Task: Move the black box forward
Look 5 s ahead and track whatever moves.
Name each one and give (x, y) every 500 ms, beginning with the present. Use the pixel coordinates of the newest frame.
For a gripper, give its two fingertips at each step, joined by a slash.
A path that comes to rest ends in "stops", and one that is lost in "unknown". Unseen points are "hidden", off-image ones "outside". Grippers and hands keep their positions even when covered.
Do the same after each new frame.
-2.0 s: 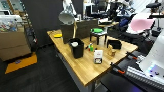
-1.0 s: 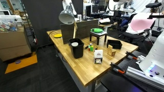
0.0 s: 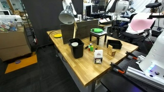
gripper: (117, 37)/(112, 37) (117, 37)/(112, 37) (115, 37)/(110, 37) (113, 39)/(107, 39) (113, 39)/(107, 39) (114, 42)/(108, 42) (113, 44)/(107, 44) (113, 44)/(108, 44) (115, 43)/(109, 43) (116, 44)/(110, 44) (117, 45)/(111, 45)

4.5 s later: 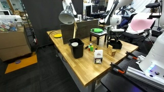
gripper: (116, 44)/(110, 44) (117, 45)/(111, 45) (118, 44)/(112, 44) (118, 43)/(112, 43) (117, 42)/(111, 42) (113, 41)/(108, 41) (112, 43)/(107, 43) (111, 44)/(107, 44) (111, 44)/(107, 45) (109, 45)/(108, 45) (112, 45)/(112, 45)

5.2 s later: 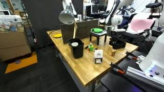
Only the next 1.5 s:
black rectangular box: (117, 44) (121, 45) (122, 46) (122, 47)
gripper: (114, 45)/(114, 45) (120, 45)/(119, 45) (121, 46)/(121, 46) (121, 46)/(120, 46)

